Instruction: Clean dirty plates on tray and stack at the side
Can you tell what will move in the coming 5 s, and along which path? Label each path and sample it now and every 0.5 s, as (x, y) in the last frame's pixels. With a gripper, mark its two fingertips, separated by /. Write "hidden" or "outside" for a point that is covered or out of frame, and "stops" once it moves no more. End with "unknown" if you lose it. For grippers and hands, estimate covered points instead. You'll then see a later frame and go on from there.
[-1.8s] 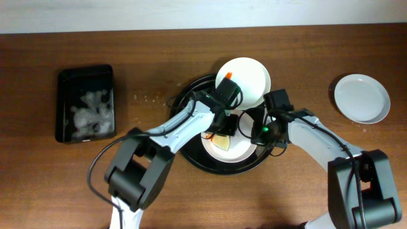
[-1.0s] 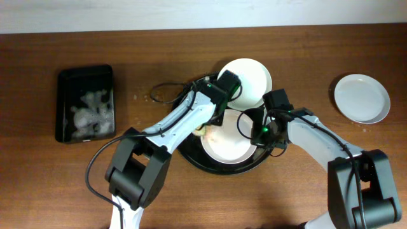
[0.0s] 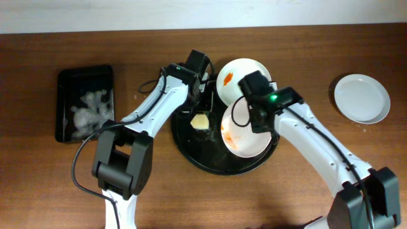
pale pink plate: (247, 130) (248, 118) (246, 126) (242, 129) (237, 131) (232, 132) (231, 134) (233, 135) (234, 135) (239, 141) (239, 142)
yellow and green sponge: (200, 120) (202, 119) (212, 128) (216, 127) (215, 128) (216, 134) (213, 137) (202, 129) (221, 132) (225, 136) (223, 136)
robot's left gripper: (205, 111)/(205, 111) (207, 112)/(207, 112) (220, 120)/(220, 120) (223, 123)/(223, 123) (206, 106)/(206, 106) (221, 124)/(221, 124) (211, 131)/(211, 131) (203, 121)/(203, 121) (223, 120)/(223, 120) (229, 130)/(229, 130) (223, 129)/(223, 129)
robot's right gripper: (272, 121)/(272, 121) (271, 109)/(271, 109) (269, 117)/(269, 117) (264, 126)/(265, 126) (256, 126)/(257, 126) (253, 130)/(253, 130) (253, 132)/(254, 132) (259, 133)/(259, 133) (259, 132)/(259, 132) (260, 132)/(260, 132) (262, 127)/(273, 129)

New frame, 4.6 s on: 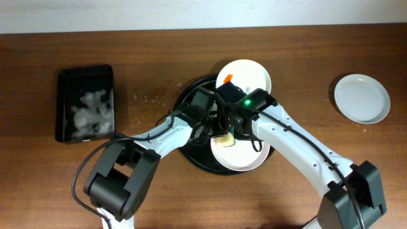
pale pink plate: (240, 142) (238, 142) (236, 142) (235, 141) (239, 138) (244, 138) (251, 135) stops
yellow and green sponge: (225, 137) (223, 136) (222, 135) (221, 134) (223, 134) (220, 138) (216, 130) (236, 126) (235, 132) (234, 130) (238, 137)
robot's left gripper: (228, 130)/(228, 130) (223, 129)/(223, 129) (223, 129)/(223, 129) (224, 128)/(224, 128) (229, 129)/(229, 129) (218, 129)/(218, 129) (219, 118)/(219, 118) (238, 117)/(238, 117) (238, 126)/(238, 126) (237, 119)/(237, 119) (243, 132)/(243, 132)
robot's right gripper: (259, 132)/(260, 132) (265, 128)/(279, 132) (255, 145)/(262, 148) (266, 143)/(266, 143) (267, 134)/(267, 134) (270, 131)/(270, 131) (278, 130)/(278, 130) stops

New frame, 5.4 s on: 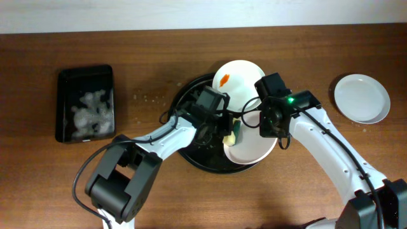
pale pink plate: (251, 137) (254, 135) (257, 125) (260, 115) (263, 104) (265, 102) (263, 102) (285, 95) (306, 88) (329, 84) (357, 95)
yellow and green sponge: (231, 134) (224, 119) (215, 120) (207, 120) (198, 121) (198, 121) (198, 121) (200, 119) (201, 118) stops
robot's left gripper: (232, 127)/(232, 127) (225, 110)/(225, 110) (200, 108)/(200, 108) (199, 108)/(199, 108) (199, 108)/(199, 108) (199, 108)/(199, 108) (199, 108)/(199, 108) (202, 107)/(202, 107) stops
robot's right gripper: (277, 129)/(277, 129) (281, 124)/(281, 124) (287, 101)/(287, 101) (281, 94)/(281, 94) (270, 90)/(271, 89) (274, 86)/(274, 86) (272, 90)/(272, 90) (270, 99)/(270, 99) (295, 105)/(295, 105) (377, 96)/(378, 97) (390, 105)/(393, 110)

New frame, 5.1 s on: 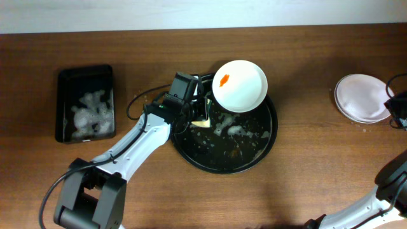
yellow and green sponge: (203, 116) (209, 110) (207, 107) (209, 111) (208, 112) (206, 115) (201, 103) (158, 79) (119, 101) (97, 121) (98, 120)
robot's left gripper: (203, 107)/(203, 107) (200, 102)/(200, 102) (177, 89)/(189, 90) (204, 103)/(217, 103) (203, 112)/(212, 112) (205, 114)/(205, 114) (194, 98)/(194, 98) (166, 86)/(166, 86) (98, 111)/(98, 111) (91, 110)/(99, 109) (95, 120)/(99, 118)
robot's right gripper: (386, 102)/(393, 114) (351, 72)/(362, 84) (282, 93)/(301, 99) (283, 97)/(303, 102) stops

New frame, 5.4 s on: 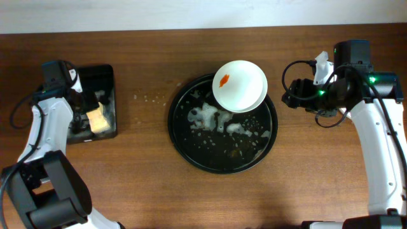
robot's left gripper: (83, 106)/(92, 103) (85, 122)/(108, 119) (101, 123)/(101, 123) (94, 111)/(94, 111) (87, 120)/(96, 92) (77, 109)/(102, 112) (98, 119)/(98, 119) (92, 103)/(108, 97) (81, 113)/(99, 121) (94, 120)/(96, 121) (91, 110)/(102, 109)

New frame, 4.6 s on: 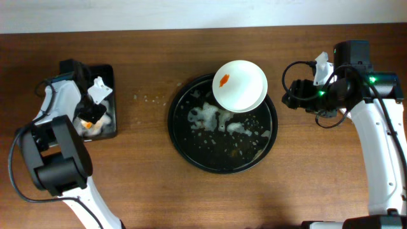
white plate with orange stain: (240, 87) (240, 87) (240, 87) (240, 87) (240, 87) (239, 87) (236, 99) (233, 115) (234, 115) (235, 112) (243, 106)
yellow and green sponge: (92, 122) (98, 113) (99, 117) (98, 104) (167, 74) (203, 88) (207, 92) (208, 95) (210, 102) (212, 104) (217, 105)
robot's left gripper: (95, 118)/(95, 118) (88, 110)/(104, 107) (100, 115)/(100, 115) (98, 100)/(98, 100) (173, 75)/(173, 75) (209, 94)/(209, 94) (208, 94)/(208, 94) (211, 103)/(211, 103) (212, 105)/(212, 105) (212, 105)/(212, 105) (222, 107)/(222, 107)
robot's right gripper: (283, 99)/(303, 105) (283, 100)/(303, 105) (283, 100)/(303, 105) (283, 100)/(303, 105) (276, 97)/(291, 101) (248, 103)/(258, 107) (257, 118)/(258, 119) (254, 117)/(263, 120) (255, 107)/(261, 107) (257, 111)/(257, 112) (268, 105)/(268, 105)

